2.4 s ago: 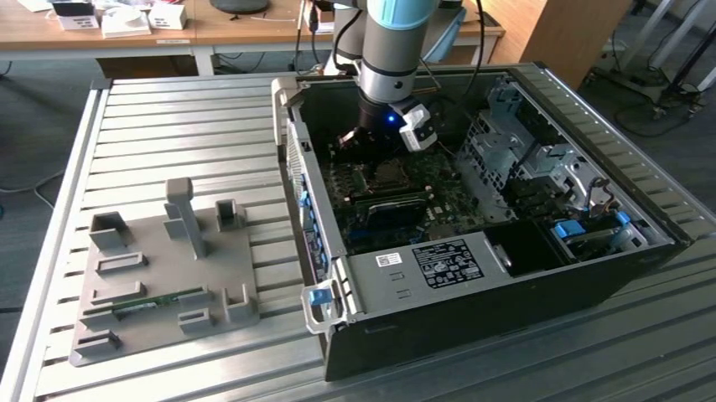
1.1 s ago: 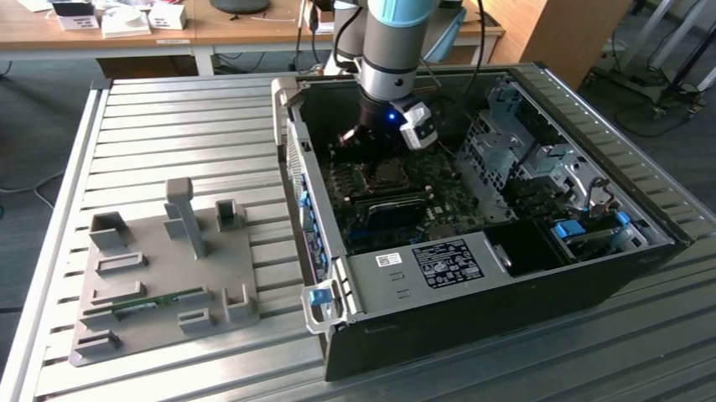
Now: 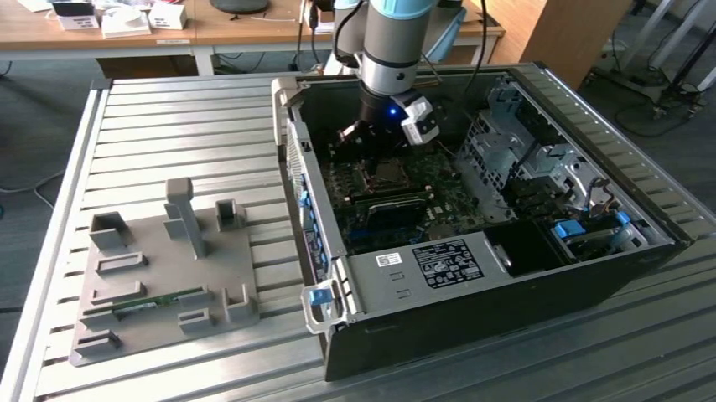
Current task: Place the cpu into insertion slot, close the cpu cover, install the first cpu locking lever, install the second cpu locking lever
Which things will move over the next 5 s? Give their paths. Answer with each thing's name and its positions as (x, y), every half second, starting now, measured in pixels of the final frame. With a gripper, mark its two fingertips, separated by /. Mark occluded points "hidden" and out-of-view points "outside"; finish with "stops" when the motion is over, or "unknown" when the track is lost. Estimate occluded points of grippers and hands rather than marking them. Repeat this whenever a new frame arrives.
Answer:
gripper: (374, 168)/(374, 168) (374, 168)/(374, 168) (374, 165)/(374, 165) (375, 161)/(375, 161) (376, 159)/(375, 160) (376, 159)/(376, 159) (381, 159)/(380, 159) (386, 158)/(386, 158) stops

